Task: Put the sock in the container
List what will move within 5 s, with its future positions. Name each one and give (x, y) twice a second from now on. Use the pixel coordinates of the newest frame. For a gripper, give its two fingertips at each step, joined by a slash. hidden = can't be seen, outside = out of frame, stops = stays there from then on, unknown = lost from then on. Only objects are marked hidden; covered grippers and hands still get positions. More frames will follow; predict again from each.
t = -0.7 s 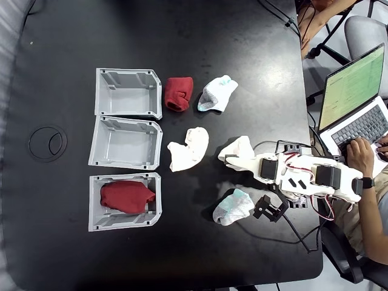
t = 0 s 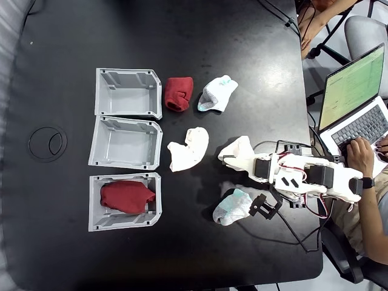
red sock: (179, 94) (179, 94) (179, 94) (179, 94) (179, 94) (179, 94) (179, 94) (185, 96) (175, 126) (161, 164) (119, 184)
gripper: (221, 160)/(221, 159) (221, 160)/(221, 159) (253, 143)/(253, 143) (235, 97)/(235, 97) (187, 74)/(187, 74) (170, 78)/(180, 82) (168, 88)/(184, 93) (169, 91)/(170, 91) (160, 113)/(162, 112) (141, 179)/(143, 177) (99, 204)/(101, 203)

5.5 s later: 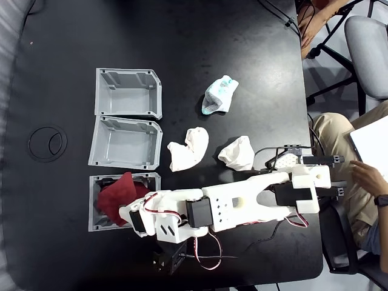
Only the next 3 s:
red sock: (118, 199) (130, 198) (133, 198) stops
gripper: (99, 223)/(101, 221) (101, 222)/(116, 204) (117, 228)/(132, 207) (218, 226)/(218, 226) (308, 211)/(307, 211) (252, 179)/(251, 179) (229, 176)/(229, 176)

